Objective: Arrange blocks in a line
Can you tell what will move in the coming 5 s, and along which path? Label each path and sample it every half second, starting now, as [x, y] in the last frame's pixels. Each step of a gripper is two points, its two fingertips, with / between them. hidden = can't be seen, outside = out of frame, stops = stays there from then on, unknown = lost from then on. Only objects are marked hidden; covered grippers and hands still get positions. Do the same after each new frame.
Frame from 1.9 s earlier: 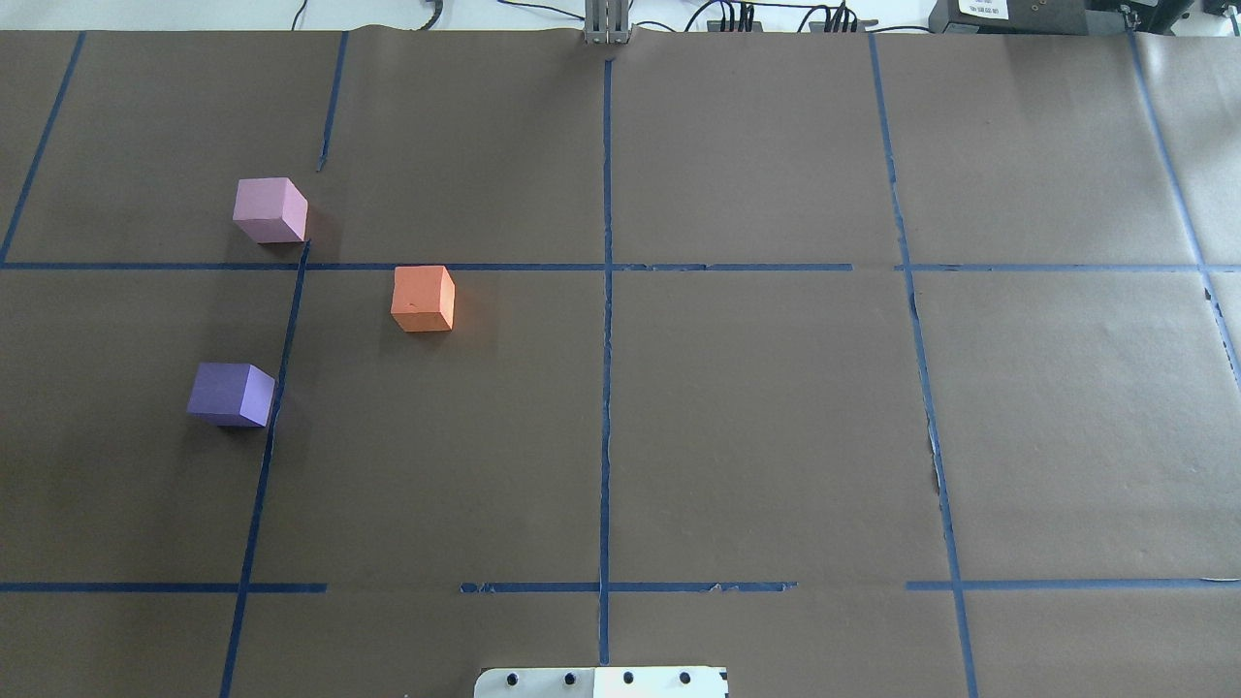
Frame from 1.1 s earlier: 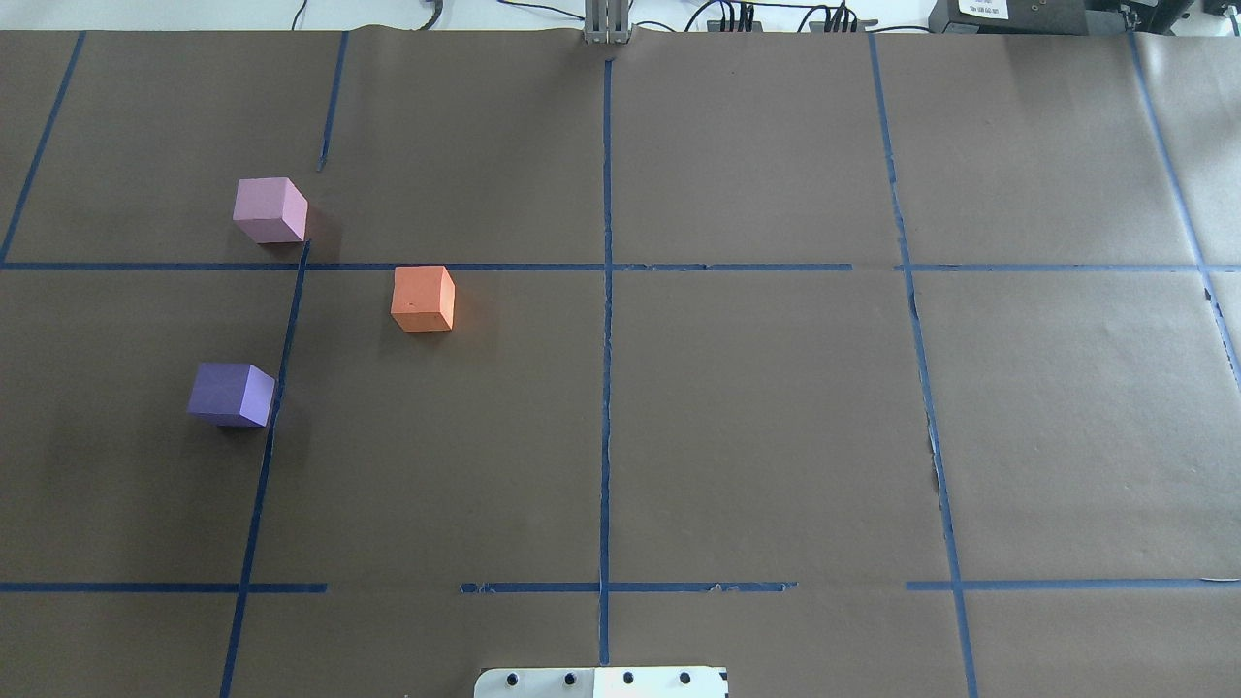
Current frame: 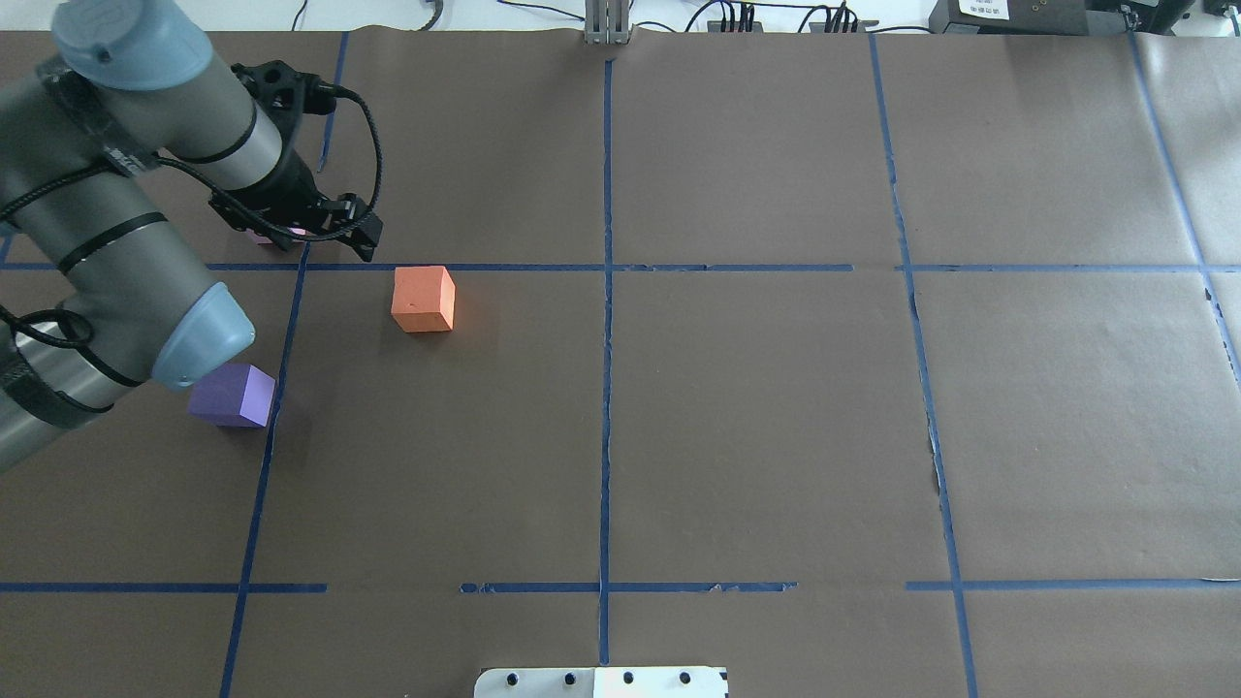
orange cube: [423, 299] [423, 299] [423, 299] [423, 299] [423, 298] [423, 297] [397, 267] [302, 257] [207, 246] [219, 259] [238, 280]
robot's left gripper: [314, 252]/[388, 262] [363, 270]/[437, 271] [383, 294]/[455, 287] [393, 317]/[463, 311] [395, 311]/[462, 307] [403, 308]/[456, 304] [399, 266]/[439, 263] [277, 238]/[320, 239] [199, 249]/[241, 253] [204, 258]/[244, 261] [228, 285]/[268, 286]

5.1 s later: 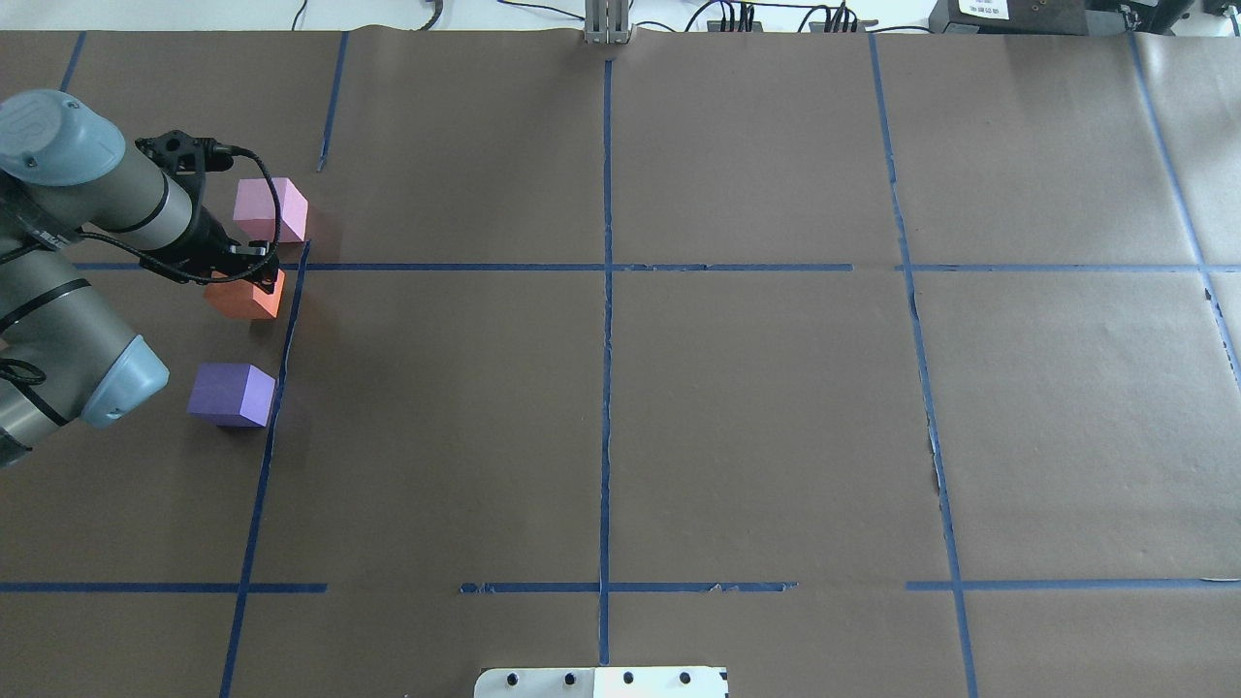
robot's left gripper: [233, 291]/[273, 291] [243, 301]/[281, 301] [241, 304]/[280, 305] [226, 308]/[289, 308] [217, 300]/[284, 302] [143, 246]/[217, 246] outside/[84, 172] outside outside outside outside

